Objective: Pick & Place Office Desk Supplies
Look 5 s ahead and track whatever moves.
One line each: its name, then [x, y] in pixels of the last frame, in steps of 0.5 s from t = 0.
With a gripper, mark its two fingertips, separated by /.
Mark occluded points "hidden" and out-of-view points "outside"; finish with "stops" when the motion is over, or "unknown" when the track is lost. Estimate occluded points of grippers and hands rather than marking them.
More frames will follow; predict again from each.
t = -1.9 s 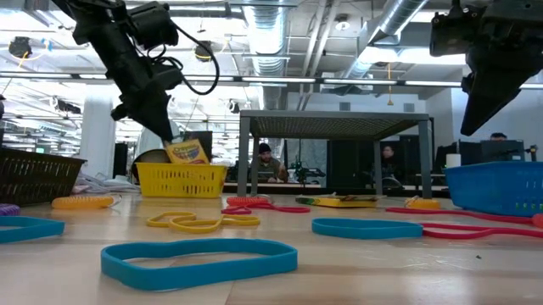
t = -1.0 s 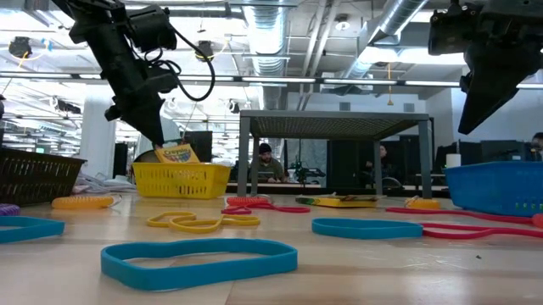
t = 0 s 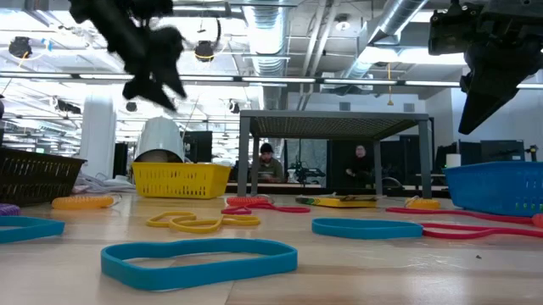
orange coil keychain: [84, 202] [84, 202] [84, 202] [84, 202] [84, 202] [92, 192] [111, 169] [187, 73] [246, 28] [258, 34] [260, 33]
robot's left gripper: [178, 106]/[186, 93] [154, 50]/[131, 25] [119, 137]/[78, 133] [121, 181]/[86, 187] [127, 198]/[93, 204] [113, 205]/[104, 207] [123, 182]/[123, 182] [213, 64]/[213, 64] [248, 34]/[248, 34] [261, 32]/[261, 32] [260, 35]/[260, 35]
robot's right gripper: [465, 125]/[463, 132] [452, 125]/[452, 133] [443, 118]/[444, 128] [441, 113]/[442, 124] [440, 112]/[441, 123] [439, 111]/[440, 122] [431, 103]/[432, 116] outside/[355, 24] [320, 4]/[322, 30] [287, 19]/[292, 45] outside/[260, 27]

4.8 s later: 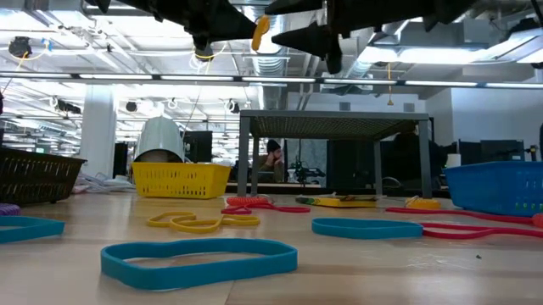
orange coil keychain: [260, 32] [259, 35] [257, 37] [261, 31] [307, 25] [405, 42] [494, 76] [518, 115] [513, 142] [505, 153] [504, 155]
robot's left gripper: [260, 33]/[260, 33] [259, 35]/[259, 35] [260, 31]/[260, 31] [260, 33]/[261, 28] [255, 35]/[257, 25] [214, 11]/outside [184, 7]/outside [188, 29]/[181, 16] stops
robot's right gripper: [266, 11]/[272, 38] [245, 14]/[252, 39] [248, 27]/[249, 29] [250, 23]/[250, 25] [285, 12]/[285, 14] [398, 37]/[399, 39] [495, 76]/[495, 77] [517, 127]/[518, 128] [512, 149]/[512, 149] [505, 160]/[506, 160] [504, 162]/[505, 162]

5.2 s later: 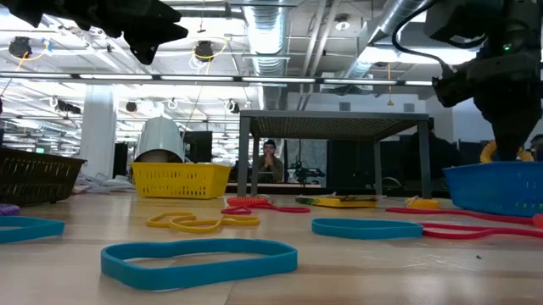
orange coil keychain: [423, 203] [423, 203] [423, 203] [423, 203] [423, 203] [423, 203] [423, 203] [423, 203] [425, 200] [428, 197] [430, 193]
robot's right gripper: [507, 161]/[508, 162] [508, 160]/[516, 165] [448, 108]/[452, 118] [411, 135]/[409, 137] [409, 166]/[408, 165] [413, 171]/[412, 169] [434, 191]/[433, 188] [419, 193]/[420, 190] [416, 196]/[418, 193] [432, 211]/[433, 206] [434, 211]/[434, 210]

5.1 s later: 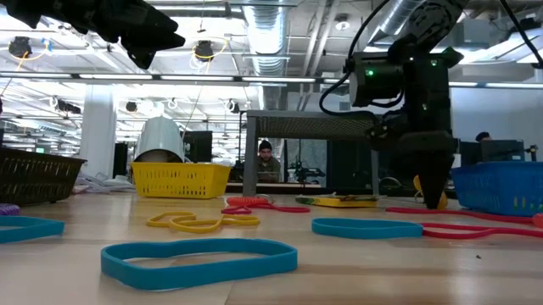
orange coil keychain: [430, 192] [424, 179] [411, 142] [458, 80] [507, 128] [526, 152] [523, 152] [525, 153] hidden hidden hidden
robot's right gripper: [434, 211]/[434, 210] [426, 193]/[426, 193] [410, 155]/[410, 155] [454, 92]/[455, 93] [524, 137]/[524, 138] [527, 169]/[528, 169] [524, 169]/[525, 169] [531, 169]/[531, 169] [519, 168]/[526, 172] [484, 136]/[493, 143] [537, 100]/outside

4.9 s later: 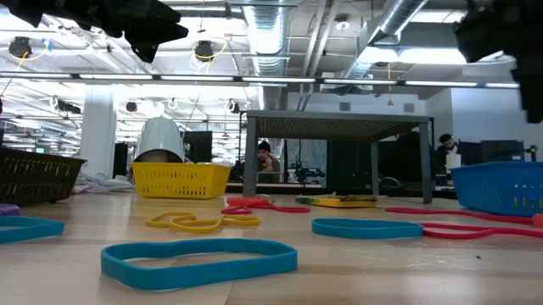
robot's right gripper: [529, 110]/[535, 121] [521, 87]/[520, 107] outside outside outside outside outside outside outside outside outside

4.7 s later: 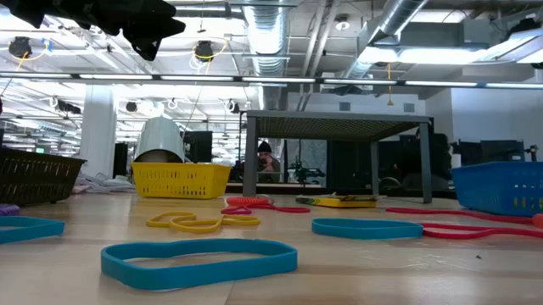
yellow and green crayon box: hidden hidden hidden hidden hidden hidden hidden hidden hidden [540, 82] [454, 14]
robot's left gripper: [184, 26]/[175, 13] [184, 26]/[175, 13] [184, 26]/[175, 13] [184, 26]/[176, 13] [184, 26]/[176, 13] [184, 26]/[176, 13] [184, 26]/[176, 13] [184, 26]/[176, 13] [184, 26]/[175, 13] [189, 15]/outside outside
robot's right gripper: outside outside outside outside outside outside outside outside outside outside [433, 28]/[434, 31]

